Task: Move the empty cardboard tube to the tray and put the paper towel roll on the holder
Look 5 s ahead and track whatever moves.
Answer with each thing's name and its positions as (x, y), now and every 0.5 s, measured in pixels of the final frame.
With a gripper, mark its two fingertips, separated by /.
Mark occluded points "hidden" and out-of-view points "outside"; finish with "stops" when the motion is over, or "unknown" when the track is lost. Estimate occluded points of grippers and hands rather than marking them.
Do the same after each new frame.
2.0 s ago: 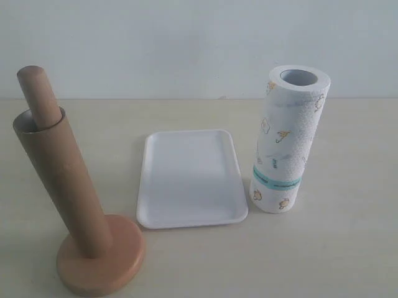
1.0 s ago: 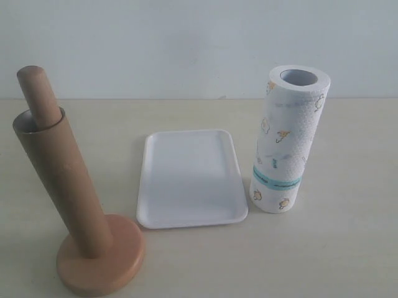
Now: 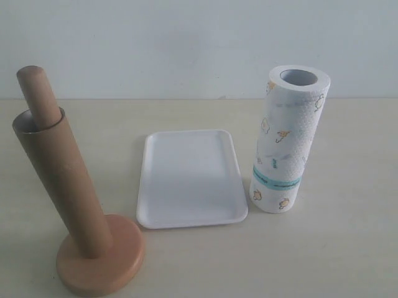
brown cardboard tube: (64, 181) (64, 181) (64, 181) (64, 181) (64, 181) (64, 181) (64, 181) (64, 181) (67, 179) (69, 177) (65, 171)
robot's left gripper: outside outside outside outside outside outside (30, 167)/(75, 181) (41, 167)/(87, 188) (44, 161)/(90, 185) (63, 160)/(95, 177) (68, 158)/(97, 173)

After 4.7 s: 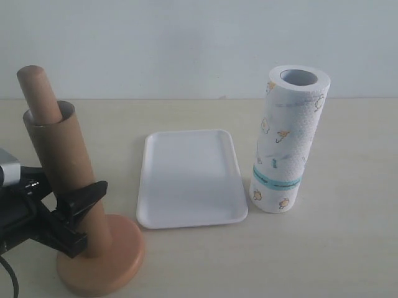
brown cardboard tube: (70, 176) (62, 168) (54, 147) (43, 108) (32, 69) (20, 29) (12, 4) hidden (144, 18) (136, 28) (146, 54)
robot's left gripper: (67, 158)/(97, 173) (68, 157)/(97, 173) (42, 129)/(75, 144) outside/(31, 50) outside outside outside outside outside outside (149, 34)/(151, 11)

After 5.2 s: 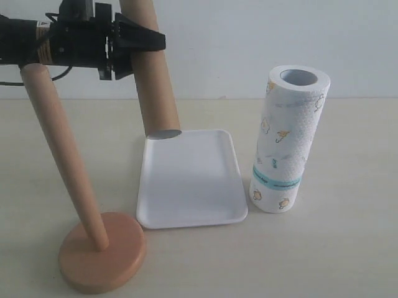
brown cardboard tube: (151, 65) (154, 98) (169, 124) (173, 147) (173, 151) (172, 150) (198, 155) (225, 160) stops
robot's left gripper: (159, 53)/(162, 32) (165, 92)/(169, 76) (179, 117)/(184, 102) (184, 141)/(191, 127) (184, 144)/(191, 129) (180, 143)/(189, 130) (178, 146)/(188, 133) (174, 149)/(188, 133) (174, 149)/(188, 133) (155, 105)/(162, 88) (85, 20)/(85, 19)

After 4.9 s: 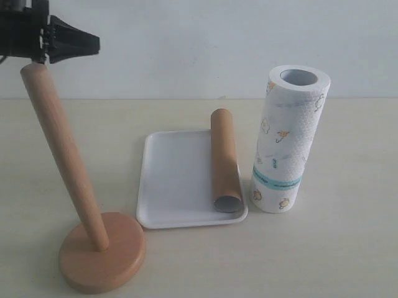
robot's left gripper: (97, 35)/(97, 34) outside outside outside outside outside outside outside outside outside outside

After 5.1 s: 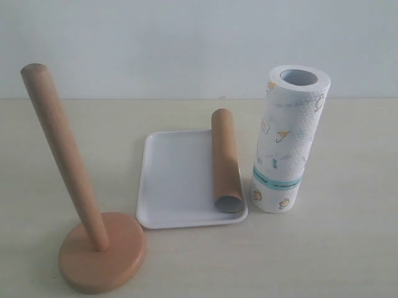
robot's right gripper: outside outside outside outside outside outside outside (365, 124)/(367, 124) (315, 150)/(373, 138) (299, 129)/(370, 125) (275, 126)/(344, 117)

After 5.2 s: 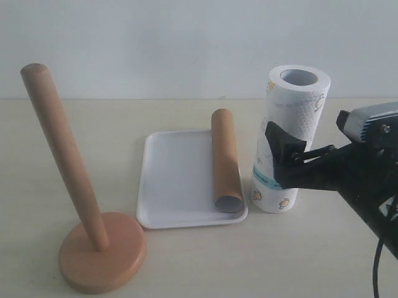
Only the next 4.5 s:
printed white paper towel roll: (288, 138) (288, 138) (288, 137) (288, 137) (288, 137) (284, 137) (290, 78) (320, 37) (248, 22) (159, 9)
robot's right gripper: (272, 126)/(340, 117) (255, 133)/(319, 124) (268, 133)/(328, 135) (254, 117)/(312, 117) (251, 138)/(302, 138) (254, 135)/(297, 135) (255, 87)/(306, 76) outside outside outside

